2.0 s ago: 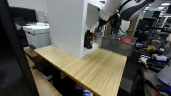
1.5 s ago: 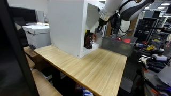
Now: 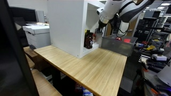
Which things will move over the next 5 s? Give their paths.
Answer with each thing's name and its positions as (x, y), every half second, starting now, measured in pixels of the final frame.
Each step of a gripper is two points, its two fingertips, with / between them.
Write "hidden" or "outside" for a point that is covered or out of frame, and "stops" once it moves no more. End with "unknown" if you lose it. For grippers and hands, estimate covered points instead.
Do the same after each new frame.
small metal can: (99, 31) (97, 31) (96, 30) (94, 30) (93, 30) (92, 30) (92, 31) stops
bear-shaped honey bottle: (89, 41) (89, 41) (89, 41) (89, 41) (89, 41) (89, 41) (89, 41) (90, 41) (95, 43) (103, 48) (112, 53)
gripper: (98, 30)/(98, 33) (96, 29)/(96, 31) (95, 28)/(95, 31) (93, 28)/(93, 31) (91, 28)/(90, 31) (91, 28)/(90, 31) (91, 27)/(90, 32) (92, 25)/(91, 33) (93, 26)/(93, 34) (96, 25)/(95, 33) (98, 25)/(96, 33)

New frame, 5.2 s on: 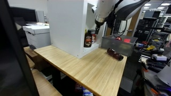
gripper: (98, 25)/(96, 33) (99, 26)/(96, 34) (100, 27)/(98, 35) (102, 26)/(100, 32) (105, 27)/(103, 32) (107, 28)/(105, 33) (107, 27)/(105, 32) (107, 24)/(106, 30) (107, 24)/(106, 30) (108, 28)/(106, 33) (110, 33)/(108, 38)

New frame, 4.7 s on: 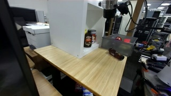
gripper: (108, 29)/(107, 35) (112, 35)/(110, 41) (114, 41)/(111, 46) (117, 45)/(113, 51) (120, 48)/(116, 54) (123, 50)/(118, 55) (125, 53)/(119, 58) (123, 54)/(118, 59) (122, 55)/(117, 60) (122, 56)/(118, 61) (122, 58)/(119, 60)

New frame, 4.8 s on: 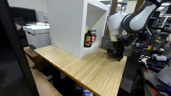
bear-shaped honey bottle: (114, 54) (113, 53) (112, 51) (112, 50) (112, 48) (112, 46) (111, 44) (107, 42) (103, 40) (101, 39) (98, 40)
gripper: (122, 57)/(119, 61) (121, 57)/(119, 60) (120, 54)/(117, 56) (119, 50)/(117, 53) (119, 46)/(116, 48) (119, 44)/(115, 46) (118, 42)/(115, 43) (115, 40)/(112, 42) (111, 37)/(108, 39) (108, 36)/(105, 38) (106, 37)/(103, 39)

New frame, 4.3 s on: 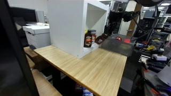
bear-shaped honey bottle: (102, 39) (99, 40) (97, 41) (95, 41) (94, 42) (93, 42) (92, 43) (91, 42) (90, 42) stops
gripper: (109, 36)/(106, 37) (107, 37)/(104, 39) (104, 37)/(102, 39) (102, 38)/(100, 40) (101, 38)/(98, 40) (100, 38)/(97, 40) (98, 40)/(95, 42) (97, 39)/(94, 41) (96, 39)/(94, 41) (96, 38)/(93, 40) (97, 38)/(94, 39)

